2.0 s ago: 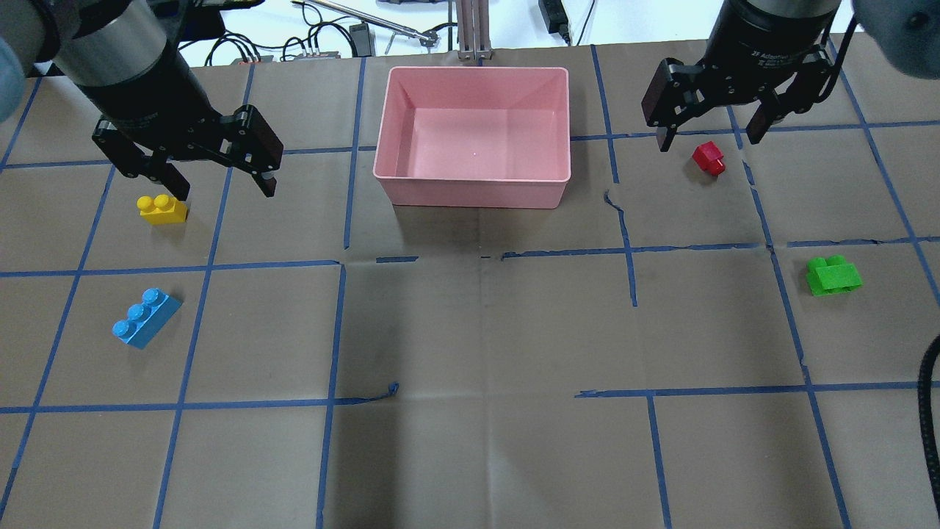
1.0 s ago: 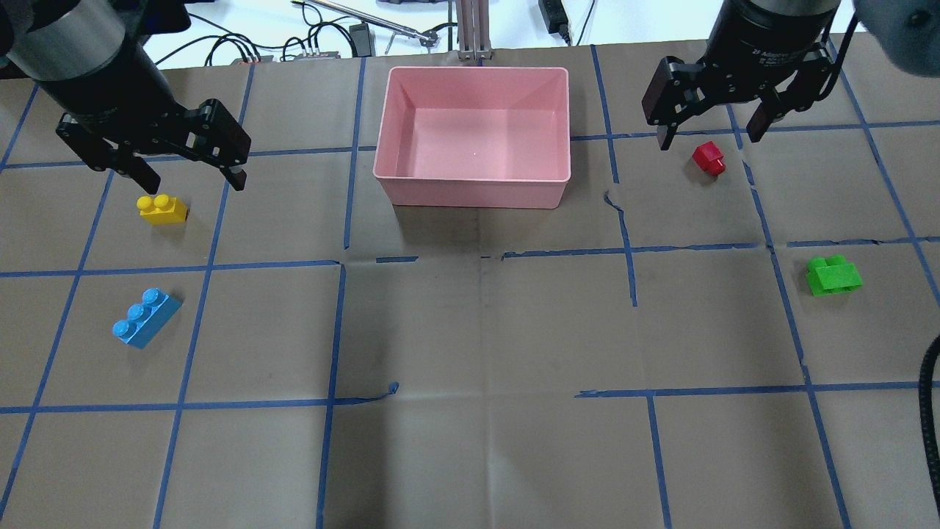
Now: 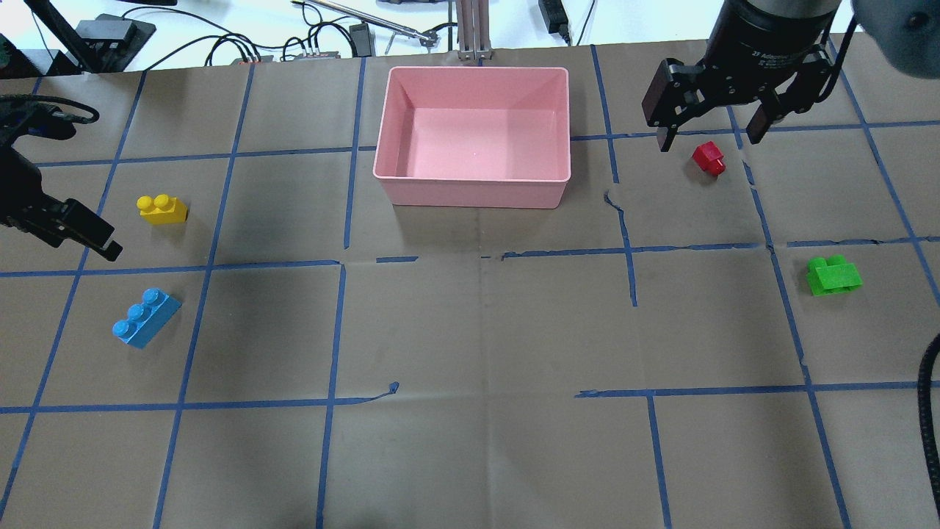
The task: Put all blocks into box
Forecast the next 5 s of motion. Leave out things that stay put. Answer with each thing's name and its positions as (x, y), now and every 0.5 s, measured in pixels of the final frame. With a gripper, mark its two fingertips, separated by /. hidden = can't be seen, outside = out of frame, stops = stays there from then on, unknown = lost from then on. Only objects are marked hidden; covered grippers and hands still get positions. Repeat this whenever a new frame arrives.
blue block: (147, 317) (147, 317) (147, 317) (147, 317) (147, 317) (147, 317) (146, 312) (208, 177) (317, 105) (401, 106) (442, 138)
robot's left gripper: (66, 240)/(119, 251) (70, 264)/(113, 285) (80, 283)/(119, 304) (102, 289)/(137, 310) (125, 294)/(158, 314) (145, 310)/(159, 319) (152, 275)/(164, 284) (218, 154)/(228, 168) (314, 91)/(324, 106) (409, 94)/(419, 108) (443, 130)/(453, 144)
robot's right gripper: (664, 145)/(746, 139) (664, 146)/(746, 139) (665, 146)/(746, 139) (664, 146)/(746, 139) (665, 146)/(747, 139) (665, 148)/(747, 141) (684, 144)/(764, 133) (786, 125)/(863, 115) (870, 139)/outside (883, 175)/outside (830, 228)/(887, 227)

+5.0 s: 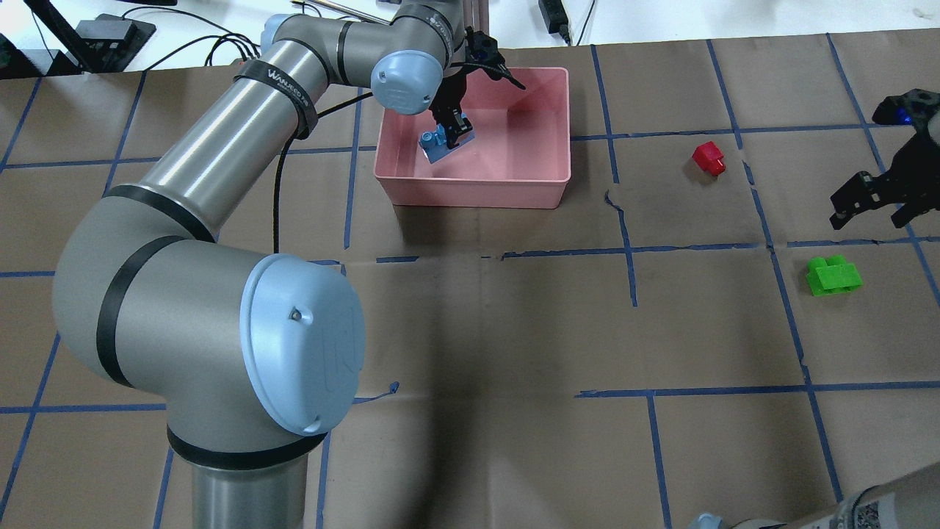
yellow block: hidden hidden (162, 210) (162, 210) (162, 210) (162, 210) (162, 210) (162, 210) (162, 210) (174, 171) (218, 140)
green block: (833, 275) (833, 275) (833, 275) (833, 275) (835, 271) (843, 245) (834, 161) (724, 99) (584, 88) (530, 121) (535, 154)
robot's left gripper: (443, 130)/(454, 146) (423, 108)/(447, 142) (312, 99)/(343, 130) (204, 126)/(224, 158) (145, 155)/(147, 192) (144, 166)/(143, 207) (156, 180)/(154, 222) (169, 194)/(168, 232) (170, 199)/(170, 214) (179, 165)/(180, 181) (226, 129)/(235, 143)
robot's right gripper: (826, 232)/(883, 231) (804, 250)/(859, 249) (798, 260)/(850, 257) (802, 271)/(854, 267) (808, 275)/(852, 271) (821, 247)/(861, 244) (809, 145)/(852, 140) (706, 83)/(750, 78) (555, 88)/(596, 84) (507, 125)/(544, 123) (503, 117)/(555, 113)

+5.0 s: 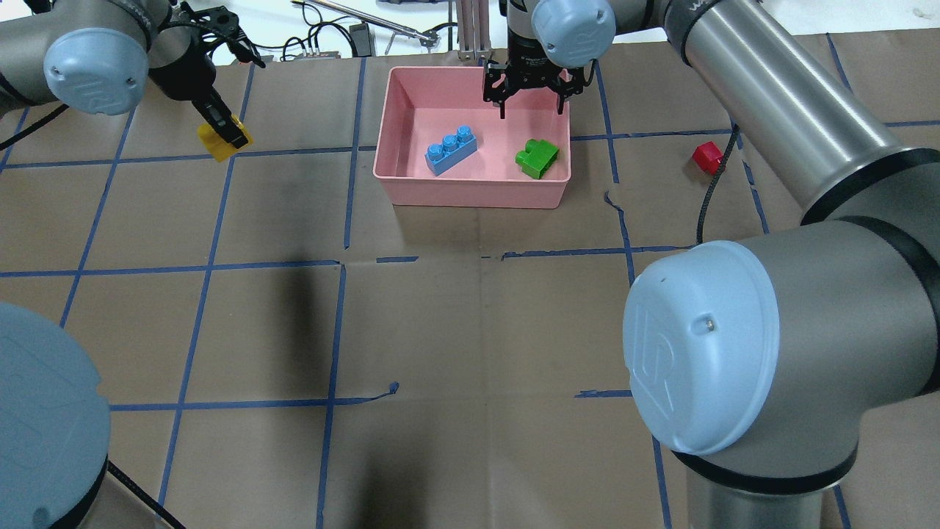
yellow block: (223, 137) (304, 125) (384, 114) (466, 137) (481, 150) (511, 171) stops
robot's left gripper: (232, 128)/(242, 141) (313, 110)/(330, 117) (420, 101)/(436, 108) (463, 119)/(478, 126) (454, 112)/(488, 127) stops
robot's right gripper: (506, 115)/(558, 111) (589, 80)/(643, 77) (683, 92)/(733, 83) (707, 139)/(749, 125) (698, 169)/(737, 154) stops

